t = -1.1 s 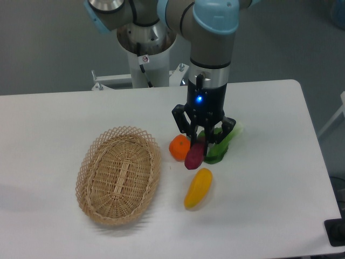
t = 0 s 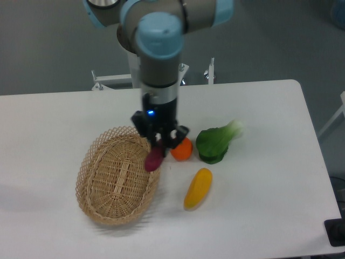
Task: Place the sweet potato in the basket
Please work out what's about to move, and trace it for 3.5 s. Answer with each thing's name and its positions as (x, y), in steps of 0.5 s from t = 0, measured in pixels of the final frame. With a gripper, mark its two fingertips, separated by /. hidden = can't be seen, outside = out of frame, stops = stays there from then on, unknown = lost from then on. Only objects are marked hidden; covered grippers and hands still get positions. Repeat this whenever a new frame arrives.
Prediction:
purple sweet potato: (155, 156) (134, 167) (118, 176) (120, 178) stops
gripper: (163, 154)/(152, 150) (126, 164)/(117, 160) (125, 176)/(117, 173) (125, 178)/(116, 174) (132, 182)/(108, 172) (174, 174)/(148, 164) (212, 151)/(183, 135) (216, 147)/(187, 131)

